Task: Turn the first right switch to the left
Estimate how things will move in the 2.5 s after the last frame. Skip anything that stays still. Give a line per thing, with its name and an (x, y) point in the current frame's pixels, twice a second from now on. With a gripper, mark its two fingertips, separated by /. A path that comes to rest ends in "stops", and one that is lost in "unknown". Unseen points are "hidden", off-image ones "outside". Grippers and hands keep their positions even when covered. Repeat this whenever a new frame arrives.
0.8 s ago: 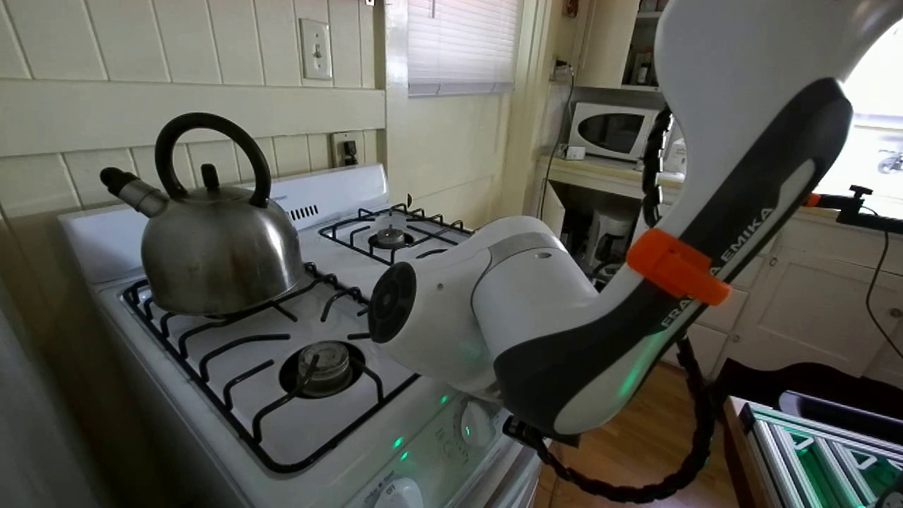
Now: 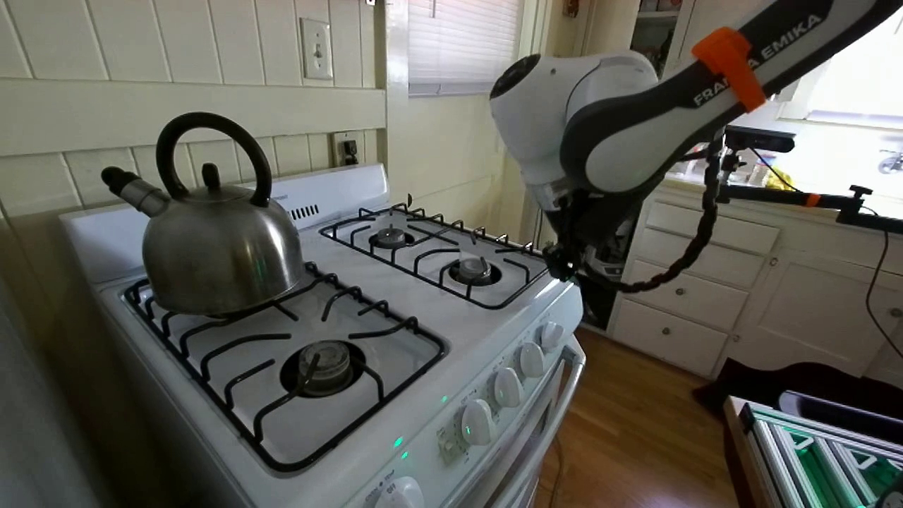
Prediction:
gripper: (612, 249)/(580, 285) (636, 220)/(602, 249) (636, 223)/(600, 243) (650, 230)/(617, 240) (653, 235)/(631, 242) (647, 240)/(632, 251)

